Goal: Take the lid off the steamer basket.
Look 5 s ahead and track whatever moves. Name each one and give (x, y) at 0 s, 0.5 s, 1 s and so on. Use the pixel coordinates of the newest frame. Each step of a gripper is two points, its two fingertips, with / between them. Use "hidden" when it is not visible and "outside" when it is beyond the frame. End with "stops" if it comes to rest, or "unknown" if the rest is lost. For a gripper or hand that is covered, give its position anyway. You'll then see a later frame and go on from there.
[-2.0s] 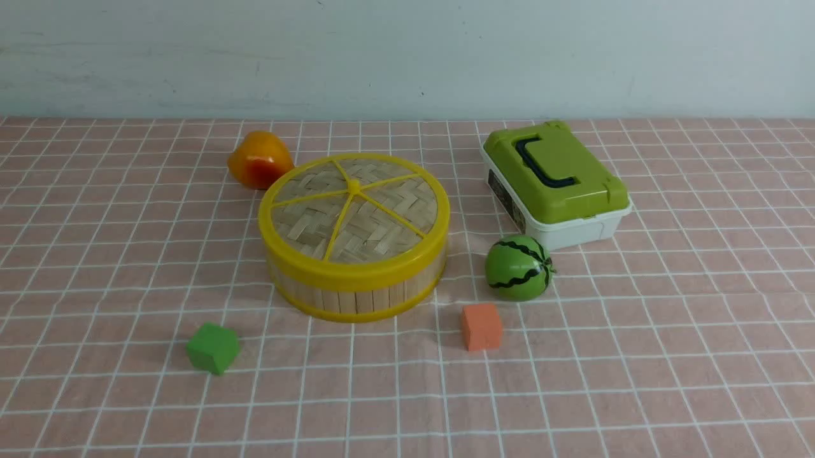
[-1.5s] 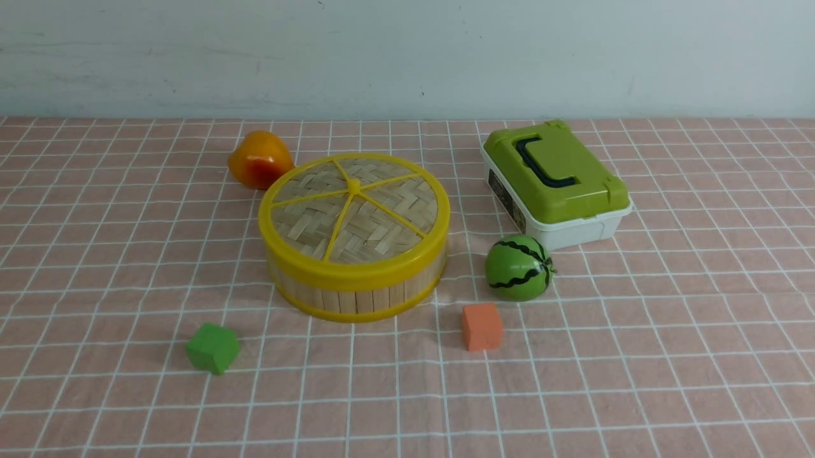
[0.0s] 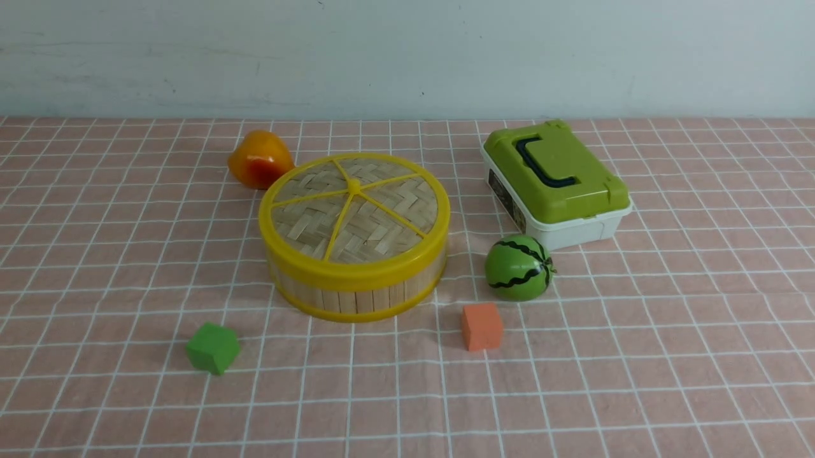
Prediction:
yellow-rimmed woven bamboo lid: (355, 216) (355, 216) (355, 216) (355, 216) (355, 216) (355, 216) (355, 216) (353, 202) (302, 139) (139, 137) (162, 223)
robot's left gripper: outside outside (59, 257)/(60, 257) (201, 242)/(201, 242) (286, 143)/(287, 142) (325, 150)/(360, 160) (344, 181)/(378, 186) (353, 187)/(364, 188) (304, 52)/(317, 53) (126, 122)/(139, 121) (155, 232)/(165, 230)

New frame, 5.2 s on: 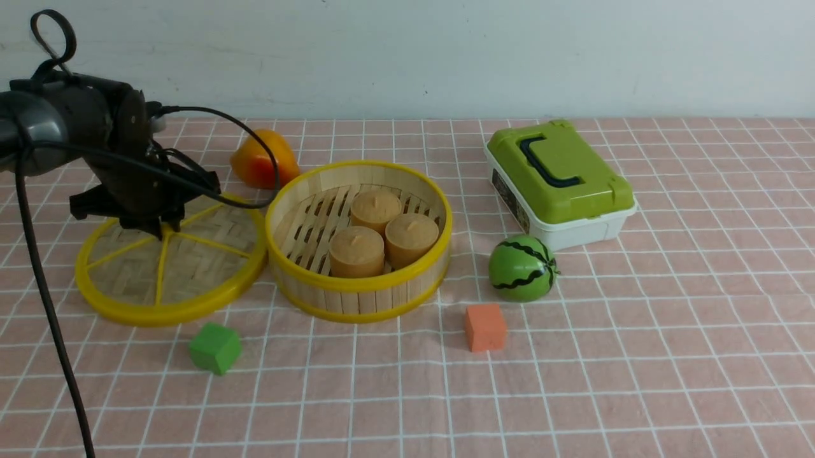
robot's left gripper: (160, 228)/(175, 225) (133, 161)/(161, 155) (57, 61)/(57, 61) outside (26, 379)/(26, 379) (6, 456)/(6, 456) outside stops

